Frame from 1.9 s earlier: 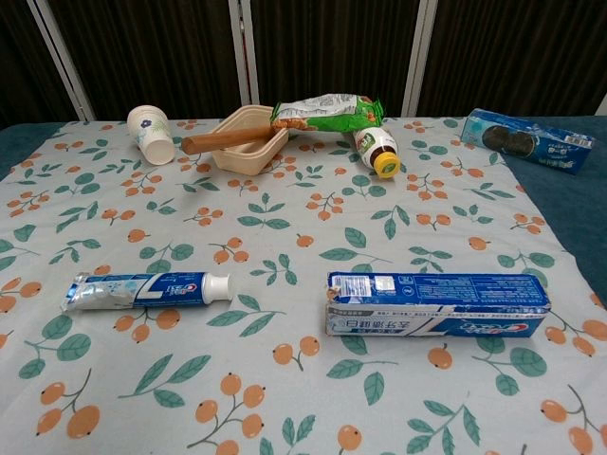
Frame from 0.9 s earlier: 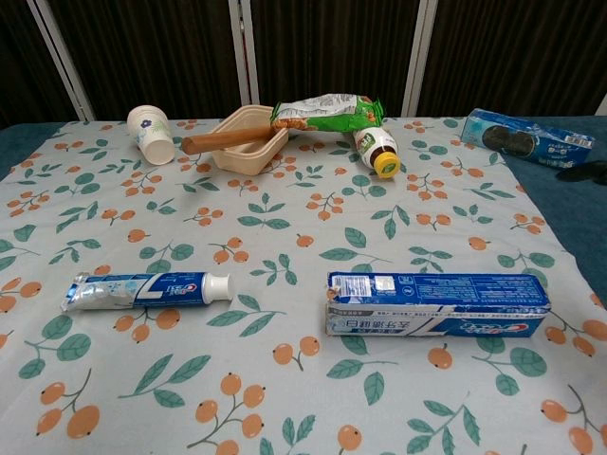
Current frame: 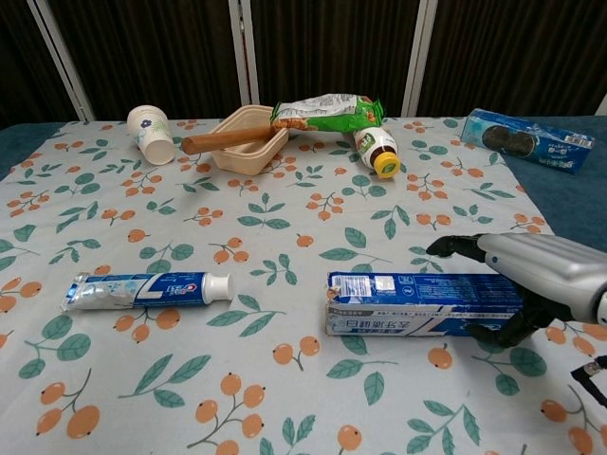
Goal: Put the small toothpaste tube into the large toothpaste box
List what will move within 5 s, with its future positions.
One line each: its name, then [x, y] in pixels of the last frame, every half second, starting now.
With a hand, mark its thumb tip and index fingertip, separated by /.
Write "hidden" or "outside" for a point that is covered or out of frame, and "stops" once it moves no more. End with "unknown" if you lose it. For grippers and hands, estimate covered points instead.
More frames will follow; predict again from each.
large blue toothpaste box: [436, 304] [432, 320] [450, 283] [470, 255] [478, 239] [496, 224] [496, 211] [479, 203] [479, 198] [488, 173] [518, 121]
small toothpaste tube: [148, 291] [148, 291] [148, 291] [148, 291] [148, 291] [150, 295] [185, 187] [247, 114] [293, 107] [387, 79] hidden
left robot hand: outside outside outside [61, 292]/[99, 236] [94, 312]/[128, 261] [123, 312]/[136, 283] [157, 200]/[169, 170] [212, 123]/[229, 92] [260, 115]/[278, 82] [356, 82]/[382, 49] outside
right robot hand: [468, 329]/[428, 251] [436, 348]/[417, 285] [454, 308]/[438, 245] [476, 282]/[463, 215] [485, 266]/[475, 197] [505, 249]/[494, 182] [505, 237]/[500, 165] [490, 233]/[489, 148] [490, 228]/[486, 144] [495, 206]/[499, 130] [510, 151]/[529, 90]

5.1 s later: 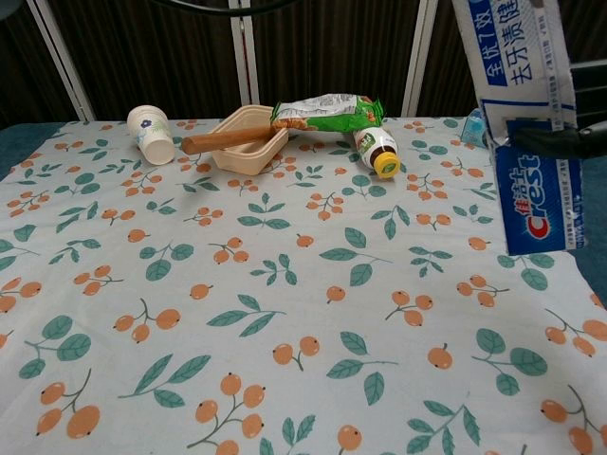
large blue toothpaste box: [525, 109] [534, 109] [580, 28] [595, 21] [593, 36] [596, 32] [593, 29] [588, 30] [590, 36] [581, 66] [495, 232]
right robot hand: [513, 138]/[536, 81] [521, 136]/[548, 90] [576, 33]/[602, 9] outside outside outside outside outside outside [573, 81]/[602, 47] [491, 252]/[503, 195]

